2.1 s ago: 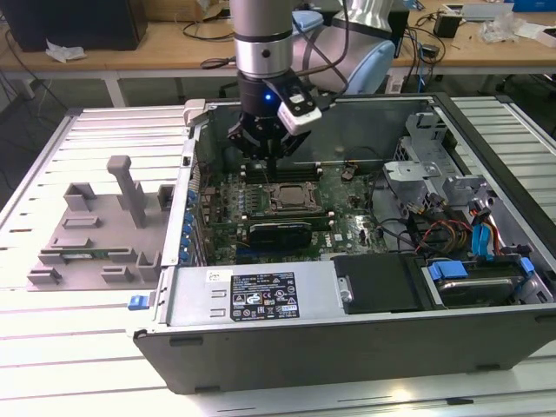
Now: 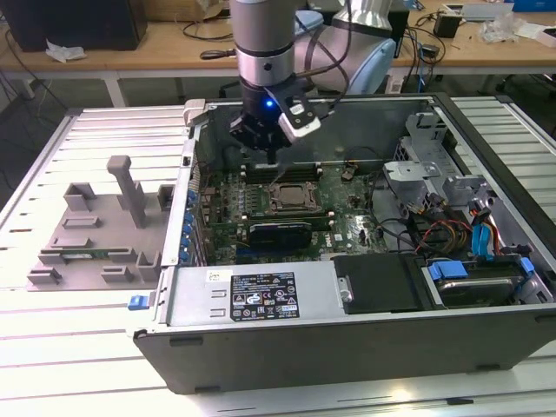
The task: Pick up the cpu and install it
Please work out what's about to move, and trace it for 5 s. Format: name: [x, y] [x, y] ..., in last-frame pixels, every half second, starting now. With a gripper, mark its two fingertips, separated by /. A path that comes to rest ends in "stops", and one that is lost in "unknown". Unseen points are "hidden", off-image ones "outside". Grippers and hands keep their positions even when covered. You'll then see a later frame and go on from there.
metal CPU socket lever: [278, 175] [282, 176] [286, 176] [286, 176] [286, 176] [286, 176] [286, 176] [287, 178] stops
gripper: [264, 162]/[264, 162] [283, 162]/[283, 162] [283, 165]/[283, 165] [284, 168]/[284, 168] [285, 171]/[285, 171] [287, 171]/[287, 171] [288, 172]/[288, 172] [291, 176]/[290, 176] stops

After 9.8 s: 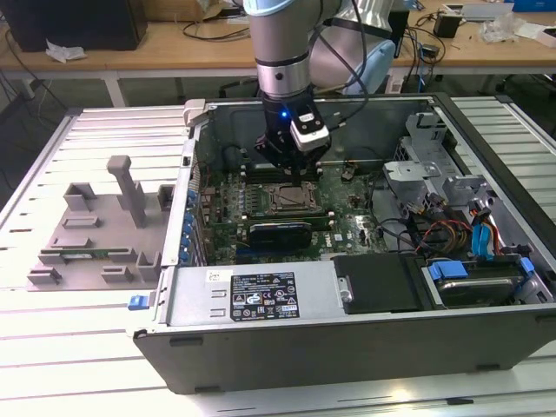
gripper: [298, 185]/[298, 185] [299, 190]/[299, 190] [300, 194]/[299, 194] [292, 195]/[292, 195] [292, 195]/[292, 195] [292, 195]/[291, 195] [292, 190]/[292, 190] [292, 188]/[292, 188] [293, 191]/[292, 191] [294, 199]/[293, 199] [295, 202]/[294, 202]

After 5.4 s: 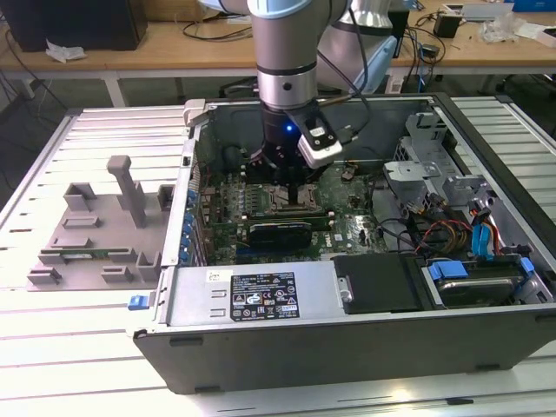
gripper: [294, 202]/[293, 202] [290, 204]/[289, 204] [288, 204]/[288, 204] [288, 204]/[287, 204] [288, 204]/[287, 204] [288, 204]/[287, 204] [283, 205]/[283, 205] [282, 207]/[282, 207] [280, 209]/[280, 209] [277, 209]/[277, 209] [270, 209]/[270, 209]

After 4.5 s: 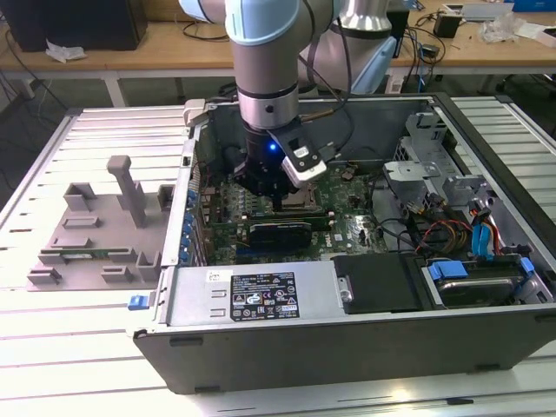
gripper: [277, 209]/[277, 209] [270, 209]/[270, 209] [275, 209]/[275, 209] [275, 212]/[275, 212] [275, 210]/[275, 210] [272, 211]/[271, 211] [269, 209]/[269, 209] [269, 207]/[268, 207] [269, 197]/[269, 197] [271, 199]/[270, 199] [282, 197]/[282, 197]

